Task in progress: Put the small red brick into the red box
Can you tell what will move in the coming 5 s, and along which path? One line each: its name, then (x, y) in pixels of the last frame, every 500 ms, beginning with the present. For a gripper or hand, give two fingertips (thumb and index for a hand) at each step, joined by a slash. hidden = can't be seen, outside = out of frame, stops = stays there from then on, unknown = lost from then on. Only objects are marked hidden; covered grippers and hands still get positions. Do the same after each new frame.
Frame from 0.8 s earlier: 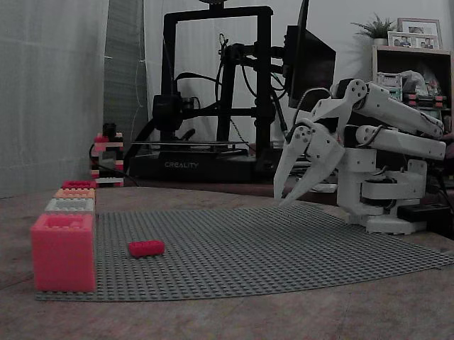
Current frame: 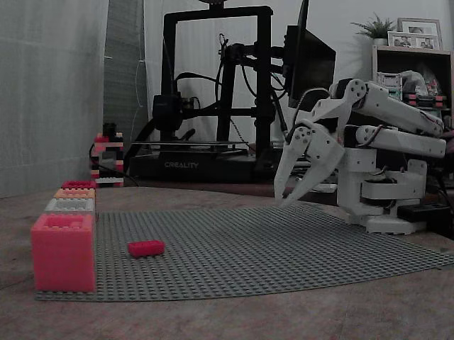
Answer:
small red brick: (146, 248) (146, 248) (146, 248) (146, 248) (146, 248) (146, 248) (146, 248) (144, 246) (132, 202) (119, 157) (98, 137)
human hand: outside (446, 116)/(443, 124) (428, 106)/(426, 114) (415, 101)/(413, 109) (409, 104)/(408, 111) (406, 105)/(406, 113) (404, 106)/(404, 114) (402, 108)/(403, 115) (408, 104)/(408, 112) (411, 102)/(410, 109) (403, 108)/(401, 116)
gripper: (280, 204)/(280, 204) (250, 169)/(250, 169) (197, 181)/(197, 181) (163, 207)/(164, 209) (148, 224)/(150, 228) (148, 237)/(151, 242) (145, 250)/(148, 255) (143, 253)/(145, 255) (142, 251)/(140, 253) (123, 164)/(116, 160) (90, 144)/(84, 138)

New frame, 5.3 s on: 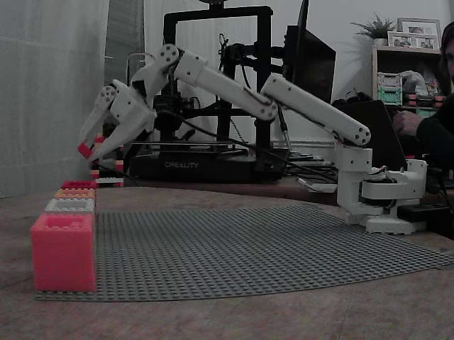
small red brick: (85, 150) (87, 155) (80, 167) (74, 178) hidden hidden hidden hidden hidden hidden hidden
human hand: (397, 114)/(394, 122) (397, 117)/(393, 124) (397, 117)/(393, 124) (397, 118)/(393, 125) (404, 109)/(401, 117) (425, 104)/(420, 112) (441, 114)/(436, 123) (450, 132)/(448, 140) outside outside outside
gripper: (87, 159)/(82, 153) (88, 164)/(83, 158) (86, 170)/(81, 164) (82, 174)/(75, 165) (85, 180)/(82, 178) (112, 130)/(112, 130) (221, 167)/(221, 167) (274, 189)/(274, 189) (281, 200)/(281, 200) stops

